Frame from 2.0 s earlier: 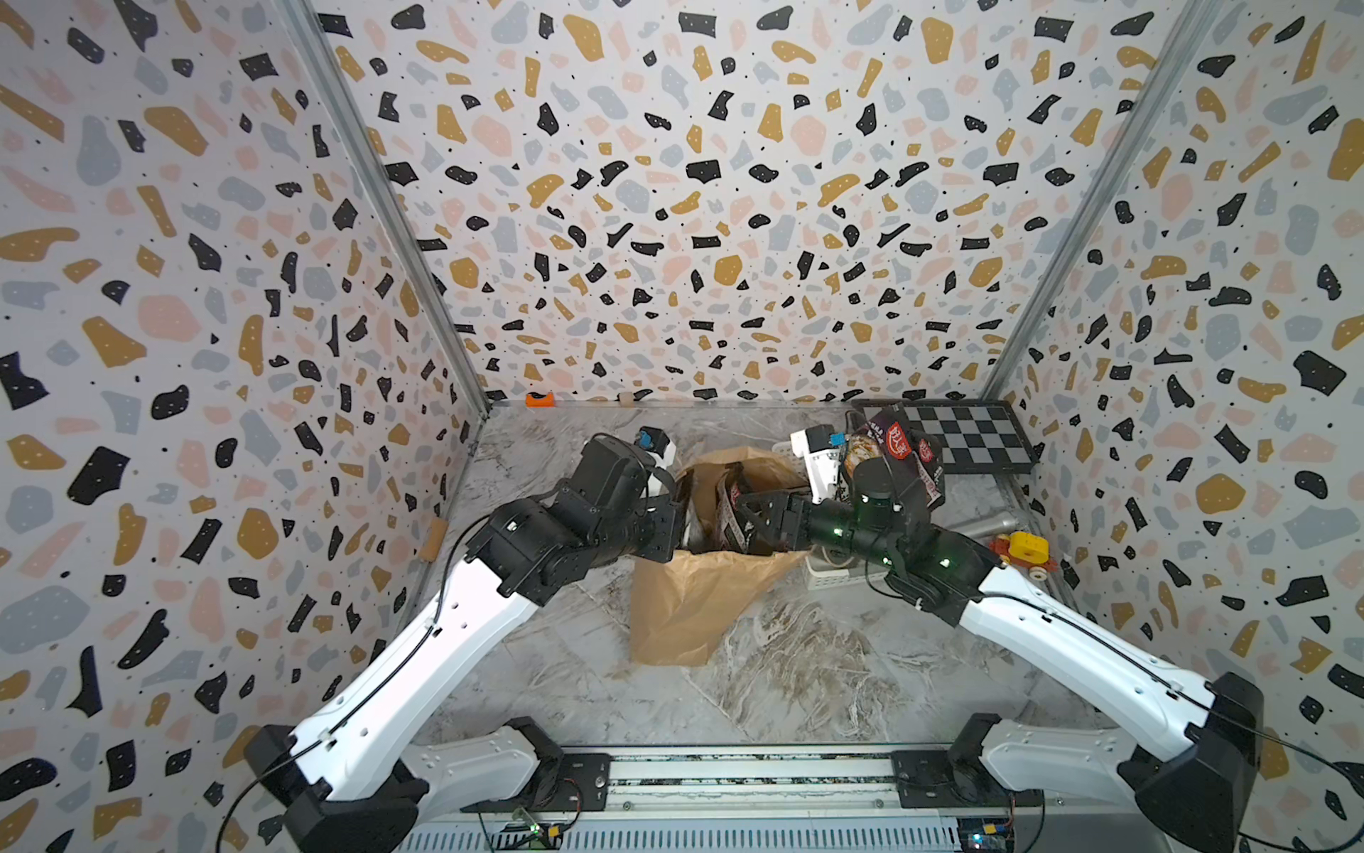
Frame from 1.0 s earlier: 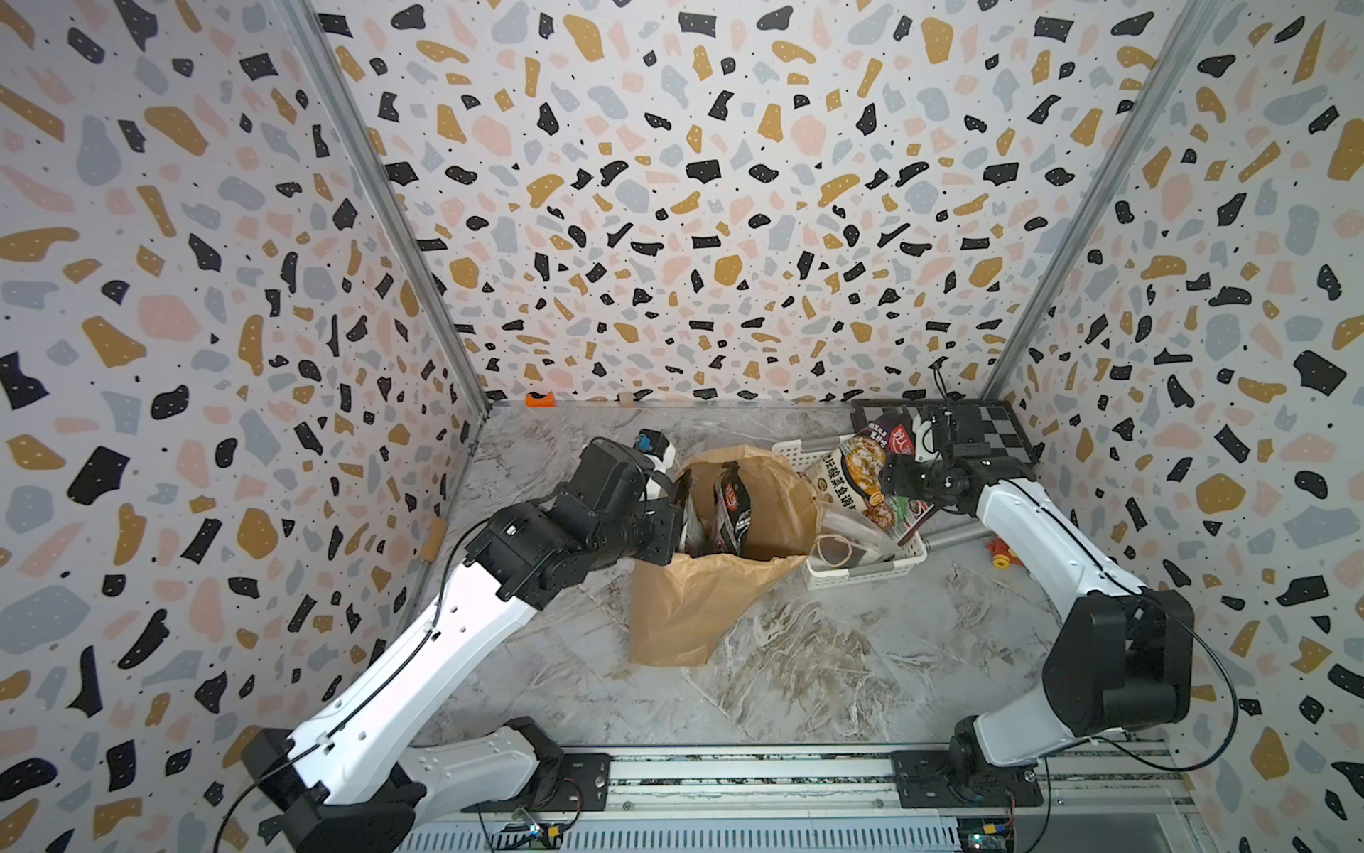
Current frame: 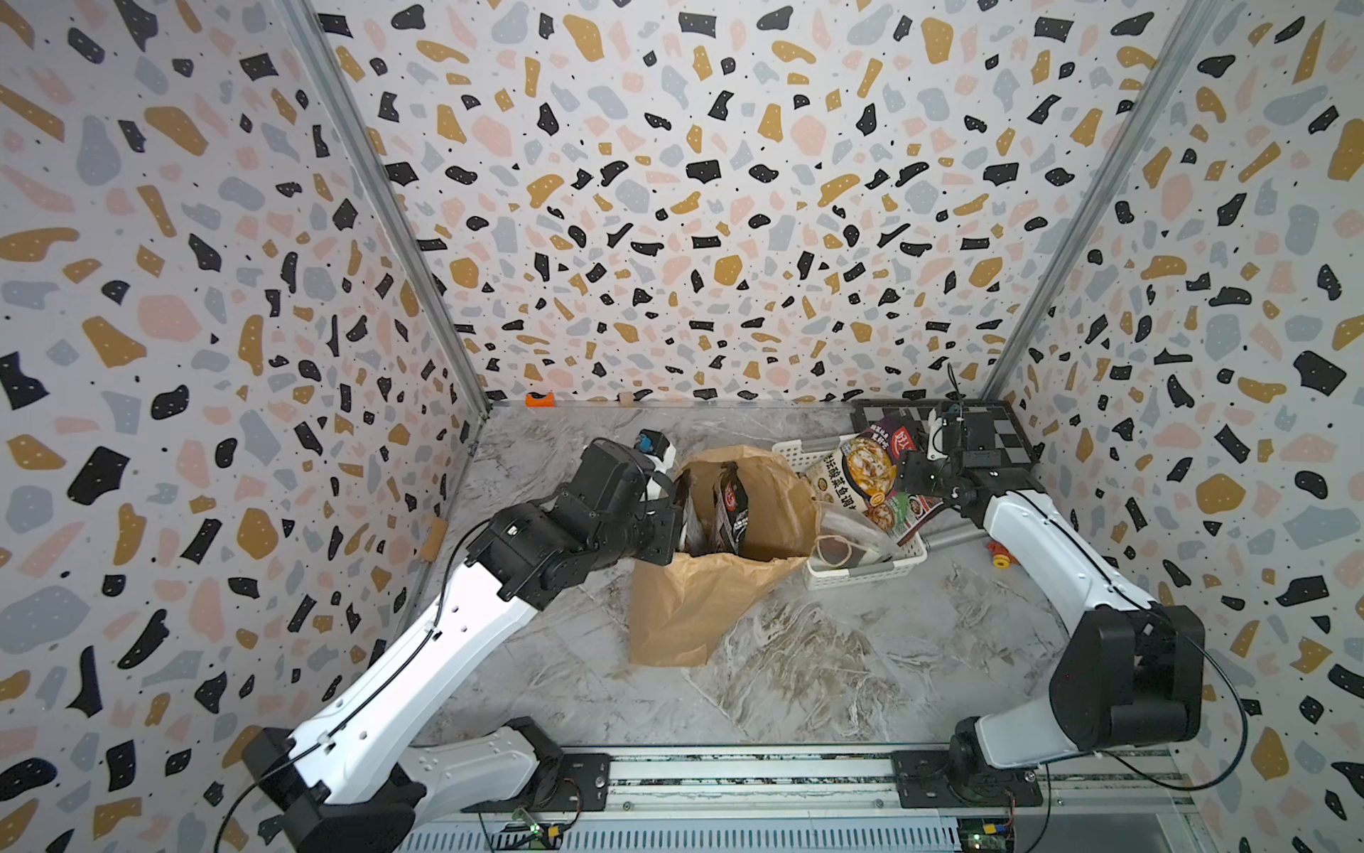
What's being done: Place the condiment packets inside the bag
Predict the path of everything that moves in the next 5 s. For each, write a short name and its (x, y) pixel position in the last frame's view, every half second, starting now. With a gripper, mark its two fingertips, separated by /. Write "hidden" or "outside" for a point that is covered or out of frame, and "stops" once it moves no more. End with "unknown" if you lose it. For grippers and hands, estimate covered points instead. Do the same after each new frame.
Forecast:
black and yellow condiment packet: (865, 469) (864, 469) (861, 467) (868, 461) (878, 438) (849, 425) (772, 444) (731, 468) (725, 512) (741, 527) (752, 527)
robot's right gripper: (899, 468)/(939, 473) (889, 475)/(924, 481) (870, 456)/(892, 461) (877, 460)/(877, 460) (900, 422)/(901, 422) (846, 428)/(846, 427) (763, 427)/(763, 427) (721, 445)/(721, 445) (704, 507)/(705, 506) (728, 512)/(758, 499) (937, 464)/(988, 481)

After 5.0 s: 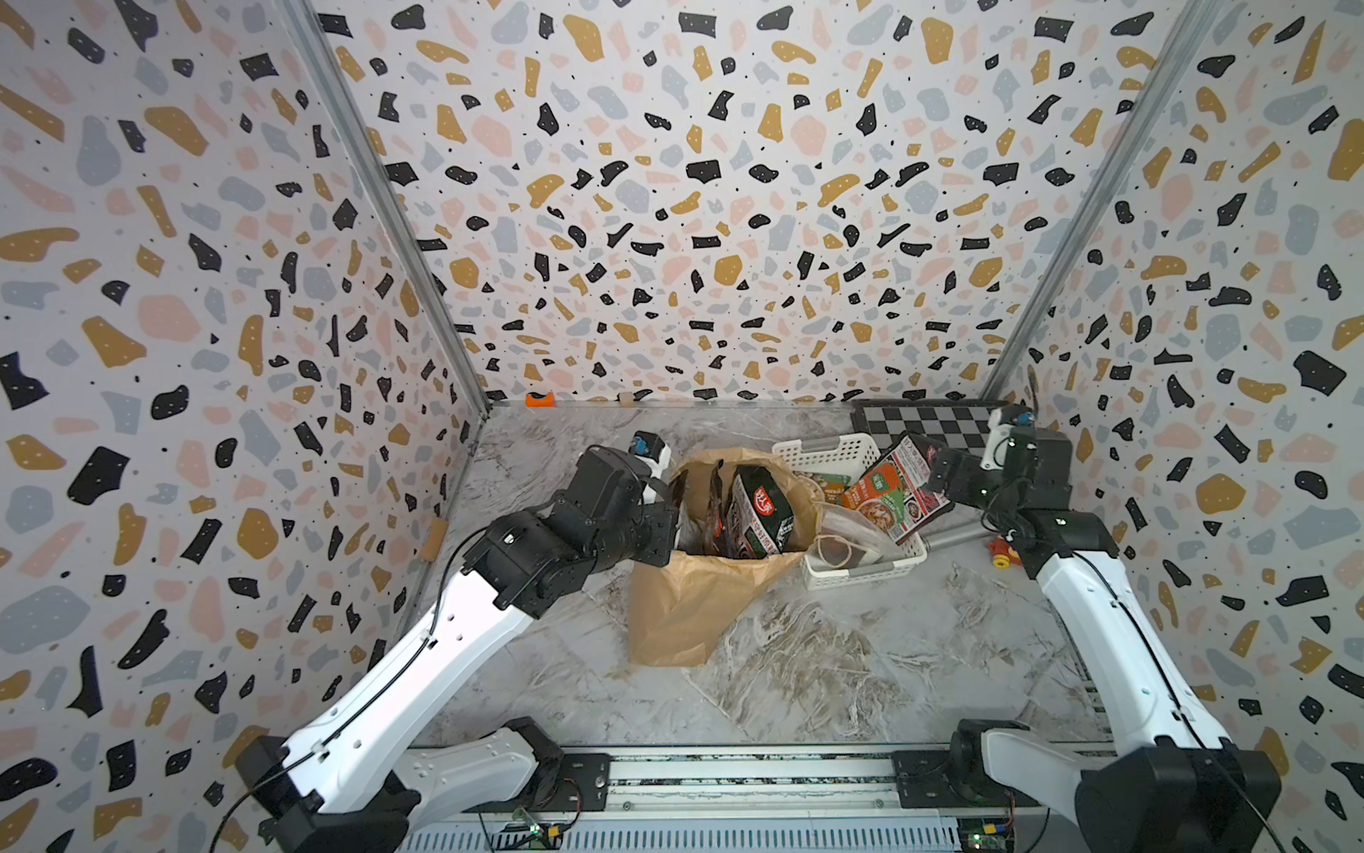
black, red and white condiment packet: (901, 486) (905, 483) (921, 469) (938, 429) (831, 458) (736, 473) (734, 479) (716, 518) (757, 529) stops
clear pouch with brown contents: (855, 535) (855, 535) (855, 535) (855, 535) (855, 535) (855, 535) (855, 535) (855, 535) hidden (855, 535) (858, 505)
robot's right gripper: (928, 459)/(981, 474) (910, 490)/(917, 494) (925, 477)/(925, 477) (929, 434)/(930, 434) (820, 450)/(820, 450) (732, 456)/(733, 456) (714, 462)/(714, 462) (685, 534)/(690, 531) (735, 516)/(776, 495) (835, 540)/(879, 517) (853, 535)/(853, 535)

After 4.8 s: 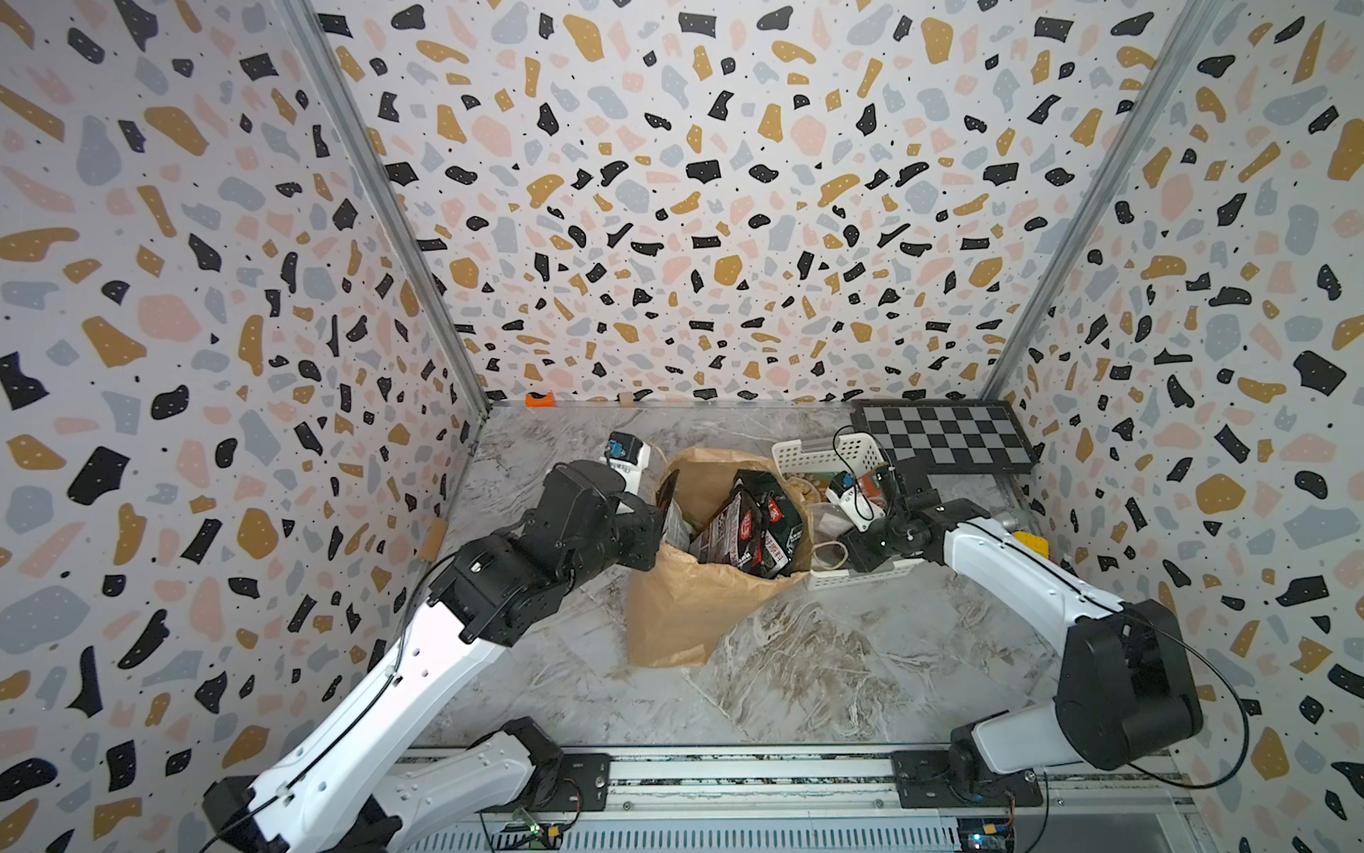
clear pouch with brown contents: (852, 529) (866, 468) (793, 446) (752, 489) (712, 518) (700, 535) stops
orange and green condiment packet: (870, 503) (870, 507) (870, 508) (870, 508) (870, 508) (870, 508) (867, 506) (863, 502) (856, 500) (863, 490) (887, 448)
robot's right gripper: (835, 553)/(852, 540) (878, 500)/(878, 499) (803, 454)/(803, 454) (729, 506)/(729, 506) (689, 531)/(698, 532) (778, 466)/(815, 465) (890, 487)/(925, 498) (889, 496)/(891, 496) (860, 491)/(870, 494) (853, 509)/(853, 509) (870, 467)/(870, 467)

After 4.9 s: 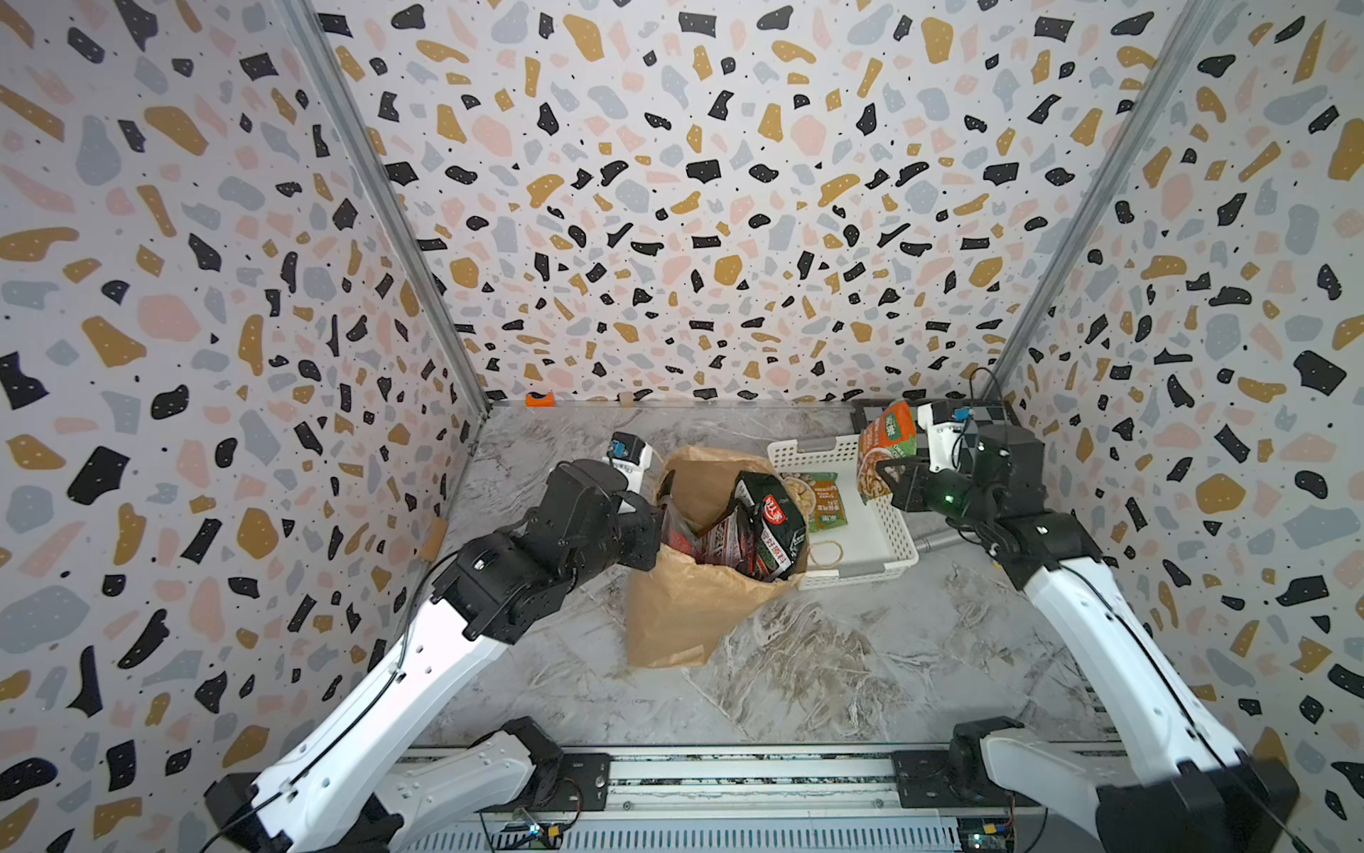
robot's left gripper: (658, 509)/(658, 509) (678, 513)/(678, 513) (676, 512)/(676, 512) (673, 512)/(673, 512) (669, 511)/(669, 511) (667, 511)/(667, 511) (665, 510)/(665, 511) (646, 507)/(656, 509) (616, 510)/(651, 515) (592, 514)/(642, 521) (603, 514)/(649, 523)
robot's right gripper: (876, 467)/(877, 467) (758, 502)/(758, 502) (689, 519)/(689, 519) (702, 535)/(724, 530) (831, 465)/(867, 470) (815, 506)/(843, 509) (819, 502)/(830, 502) (847, 478)/(847, 478) (812, 496)/(840, 495) (815, 488)/(815, 488) (834, 482)/(834, 482)

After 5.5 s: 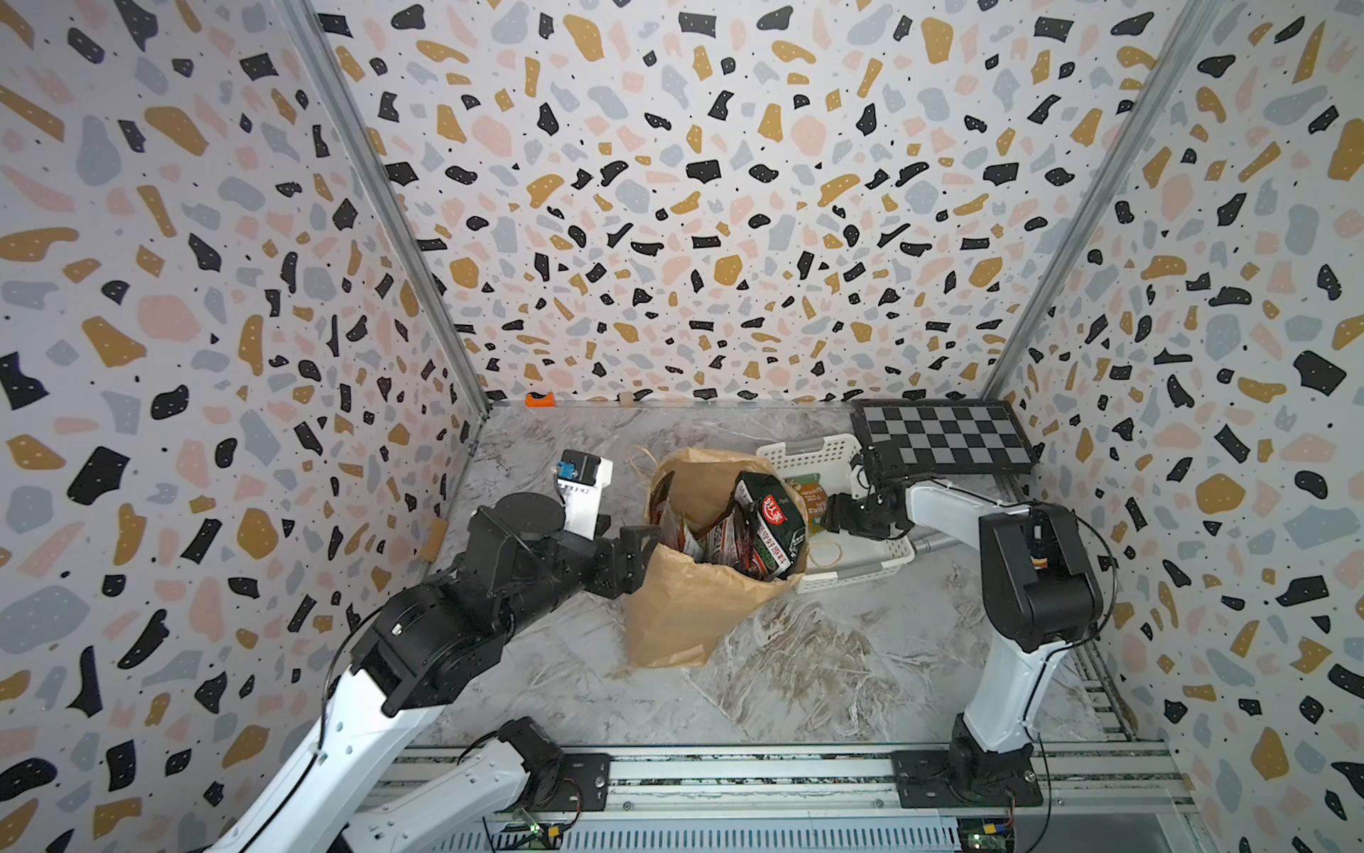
black, red and white condiment packet: (769, 527) (769, 527) (769, 527) (769, 527) (769, 527) (769, 527) (769, 527) (769, 527) (769, 527) (762, 516) (756, 501)
green and yellow condiment packet: (806, 501) (806, 500) (807, 496) (829, 478) (806, 486) (717, 527) (704, 530) (708, 535) (714, 535) (714, 531) (718, 523)
robot's left gripper: (614, 518)/(658, 528) (606, 519)/(651, 528) (597, 519)/(644, 528) (604, 518)/(652, 528) (624, 526)/(663, 534) (606, 527)/(649, 535) (588, 527)/(635, 536) (586, 520)/(638, 524) (623, 507)/(668, 512) (655, 514)/(656, 515) (678, 506)/(683, 506)
robot's right gripper: (821, 523)/(850, 528) (808, 495)/(822, 507) (808, 497)/(808, 497) (853, 469)/(853, 469) (798, 472)/(798, 472) (706, 519)/(706, 519) (679, 513)/(679, 513) (689, 504)/(710, 500) (796, 523)/(822, 520) (787, 525)/(787, 525) (774, 487)/(774, 487)

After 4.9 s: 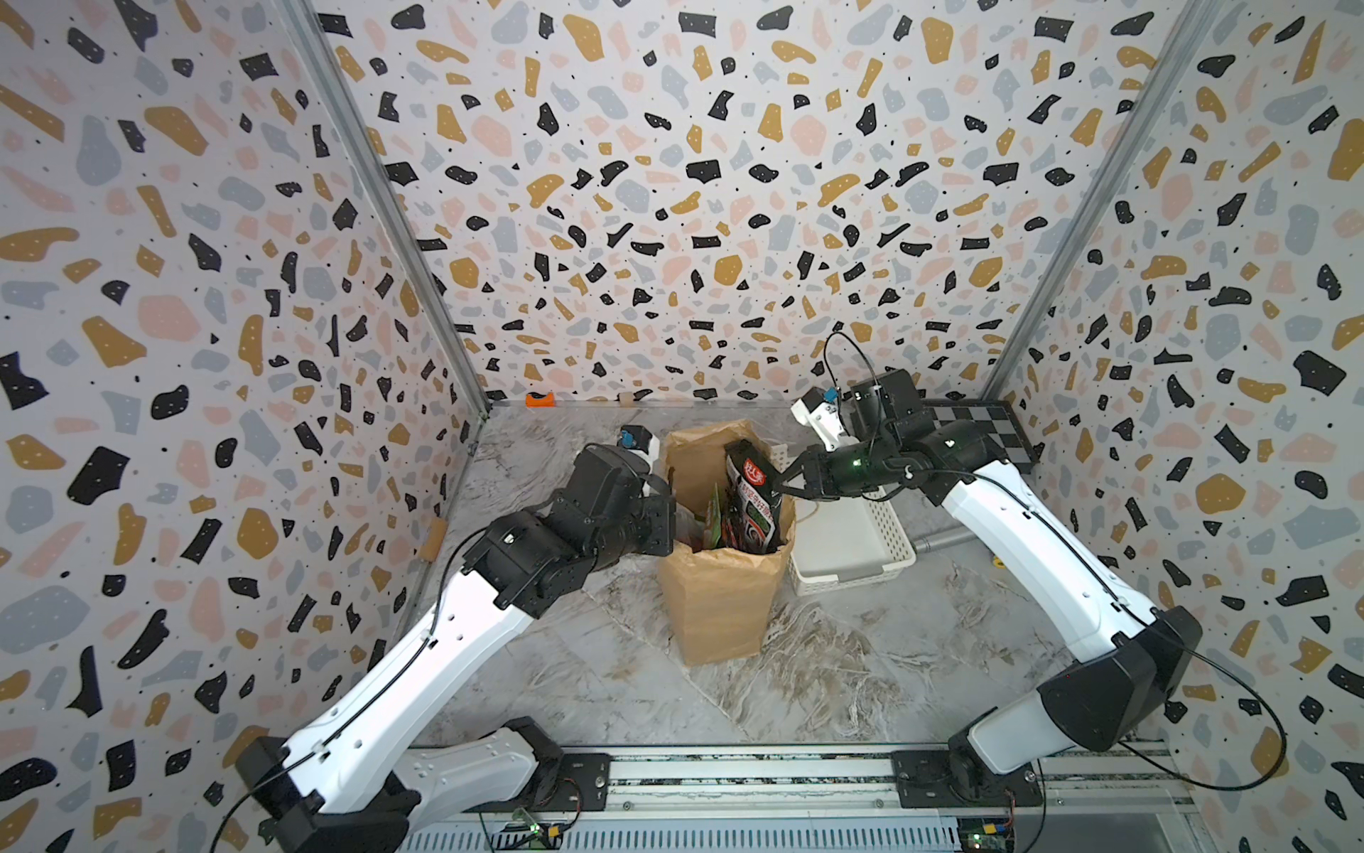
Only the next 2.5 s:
robot's left gripper: (674, 507)/(674, 507) (600, 480)/(659, 481) (522, 539)/(586, 525) (528, 552)/(582, 543) (540, 538)/(592, 532) (540, 537)/(593, 532)
robot's right gripper: (774, 487)/(774, 487) (782, 482)/(816, 475) (928, 496)/(993, 498) (889, 547)/(941, 540) (892, 536)/(944, 531) (898, 528)/(950, 528)

